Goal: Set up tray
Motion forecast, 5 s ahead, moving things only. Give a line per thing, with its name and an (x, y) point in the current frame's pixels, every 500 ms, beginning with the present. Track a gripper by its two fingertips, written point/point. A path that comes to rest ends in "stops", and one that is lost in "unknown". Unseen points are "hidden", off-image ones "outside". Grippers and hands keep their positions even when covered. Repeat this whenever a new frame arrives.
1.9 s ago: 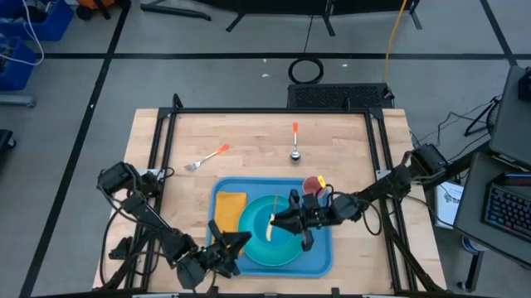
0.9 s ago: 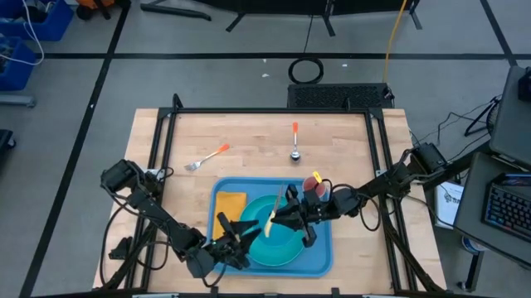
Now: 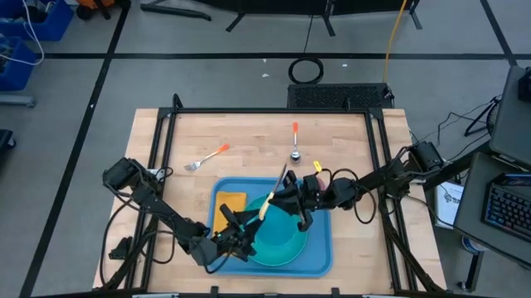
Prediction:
knife with cream handle: (273, 193) (281, 219) (288, 235) (290, 237) (290, 238) (290, 238) (290, 240) (289, 239) (284, 241) (265, 233) (236, 215)
robot's left gripper: (261, 208)/(265, 216) (261, 224)/(266, 234) (267, 246)/(267, 258) (272, 247)/(271, 259) (275, 252)/(273, 263) (279, 249)/(277, 260) (278, 256)/(277, 259) (278, 256)/(277, 259) (277, 256)/(276, 259) (262, 254)/(262, 257) (237, 240)/(237, 242)
robot's right gripper: (269, 199)/(268, 197) (275, 230)/(274, 228) (281, 244)/(279, 242) (283, 248)/(282, 246) (283, 248)/(281, 247) (283, 248)/(281, 246) (283, 248)/(282, 247) (282, 248)/(281, 246) (285, 252)/(276, 243) (289, 262)/(280, 253) (290, 264)/(282, 256)

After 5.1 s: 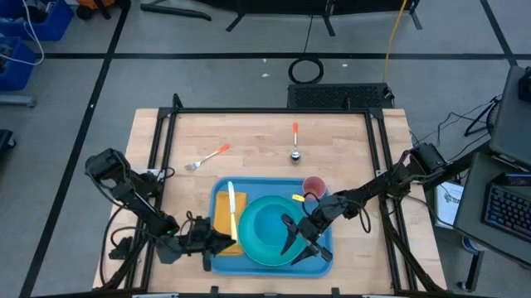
knife with cream handle: (232, 213) (230, 213) (229, 216) (230, 218) (235, 221) (239, 223) (241, 222) stops
robot's right gripper: (290, 264)/(281, 256) (290, 264)/(282, 256) (283, 252)/(275, 243) stops

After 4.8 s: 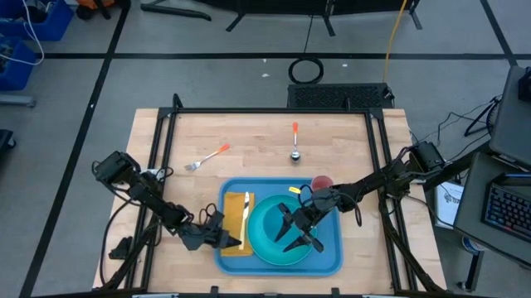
robot's left gripper: (240, 242)/(241, 243) (241, 243)/(240, 245) (241, 224)/(240, 228) (247, 208)/(246, 213) (248, 212)/(247, 217) stops
robot's right gripper: (282, 251)/(275, 242) (282, 251)/(275, 242) (281, 250)/(274, 241) (278, 242)/(272, 233) (284, 195)/(283, 188) (296, 171)/(296, 165) (295, 169)/(295, 164) (295, 166)/(295, 162) (296, 166)/(296, 162) (293, 161)/(293, 157) (294, 166)/(294, 162)

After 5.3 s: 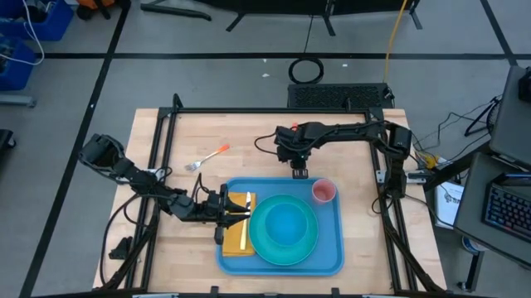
spoon with orange handle: (295, 142) (295, 142) (296, 142) (296, 142) (297, 141) hidden (267, 165) (266, 183) (263, 213) (261, 228) (261, 225)
robot's left gripper: (250, 211)/(250, 216) (250, 211)/(250, 216) (250, 211)/(250, 216) (250, 211)/(250, 216) (250, 211)/(250, 216) (250, 211)/(250, 216) (250, 213)/(250, 218) (249, 207)/(249, 212) (238, 207)/(240, 212) (235, 205)/(238, 212) (224, 181)/(231, 188)
robot's right gripper: (294, 167)/(294, 162) (295, 165)/(295, 161) (296, 166)/(296, 162) (295, 163)/(296, 159) (295, 160)/(295, 160) (290, 162)/(290, 162) (278, 168)/(278, 168) (274, 194)/(274, 194) (282, 227)/(282, 227) (288, 240)/(288, 240) (287, 240)/(287, 240)

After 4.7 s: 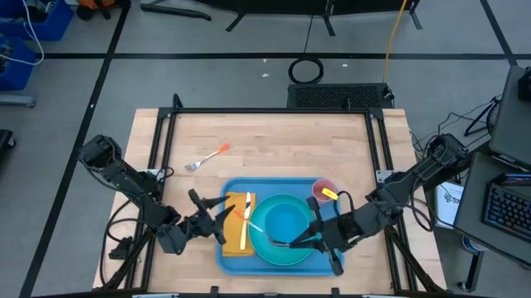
spoon with orange handle: (260, 229) (261, 223) (268, 205) (274, 188) (279, 177) (278, 175) (278, 172) (278, 170) (278, 168) (276, 159) (267, 151)
robot's left gripper: (231, 197)/(236, 206) (225, 172)/(232, 178) (232, 169)/(235, 172) (237, 161)/(242, 166) (249, 152)/(256, 160) (242, 143)/(249, 150) (247, 150)/(254, 157) (249, 149)/(253, 154) (252, 147)/(256, 151) (252, 149)/(252, 149) (244, 147)/(244, 148)
robot's right gripper: (289, 244)/(289, 244) (287, 237)/(287, 237) (294, 228)/(294, 228) (306, 204)/(306, 204) (311, 188)/(311, 188) (310, 187)/(310, 187) (309, 181)/(309, 181) (305, 177)/(305, 177) (303, 181)/(303, 181) (303, 182)/(303, 182) (302, 191)/(301, 190)

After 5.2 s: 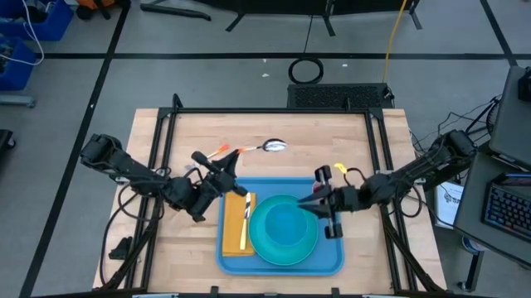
spoon with orange handle: (261, 147) (237, 161) (231, 172) (231, 188) (232, 204) (236, 208) (236, 209) (231, 218) (234, 226) (233, 232) (240, 223)
robot's left gripper: (238, 149)/(239, 150) (228, 170)/(228, 170) (234, 193)/(234, 193) (232, 212)/(232, 212) (231, 224)/(231, 224) (236, 231)/(236, 231) (236, 232)/(236, 232) (230, 240)/(230, 240) (231, 249)/(231, 249) (229, 254)/(229, 254) (236, 247)/(236, 247)
robot's right gripper: (298, 205)/(298, 202) (293, 222)/(293, 219) stops

